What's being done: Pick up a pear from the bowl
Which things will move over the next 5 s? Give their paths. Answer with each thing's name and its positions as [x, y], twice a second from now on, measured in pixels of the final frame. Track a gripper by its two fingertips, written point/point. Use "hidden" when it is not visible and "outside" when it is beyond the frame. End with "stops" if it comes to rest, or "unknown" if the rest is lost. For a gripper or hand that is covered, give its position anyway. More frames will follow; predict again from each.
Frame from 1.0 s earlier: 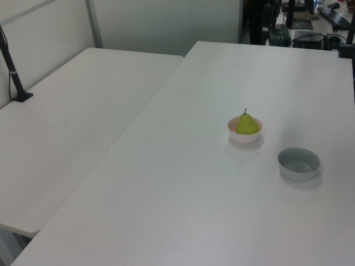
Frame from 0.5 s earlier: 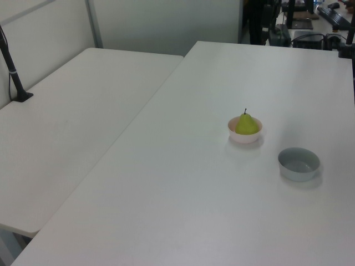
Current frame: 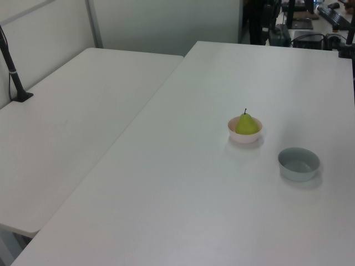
green pear: [247, 125] [247, 125] [247, 125] [247, 125] [247, 125] [247, 125] [246, 126] [245, 123] [245, 91] [249, 56] [256, 47]
gripper: [271, 30]/[264, 38] [271, 29]/[265, 38] [268, 32]/[268, 41] [261, 55]/[263, 67] [251, 89]/[249, 102] [250, 110]/[248, 123] [247, 121]/[246, 130] [246, 119]/[245, 128] [245, 88]/[243, 96] [251, 49]/[249, 56] [259, 40]/[258, 46]

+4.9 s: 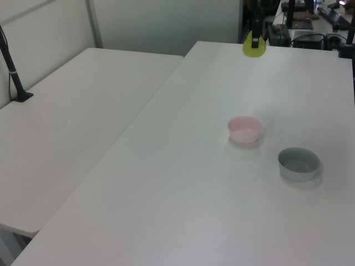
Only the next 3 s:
green pear: [254, 45] [260, 51] [255, 73] [253, 84] stops
gripper: [256, 40]/[255, 47] [261, 48]/[260, 53] [256, 70]/[254, 77] [255, 80]/[253, 87] [255, 70]/[251, 80] [266, 35]/[263, 44] [280, 21]/[278, 30]

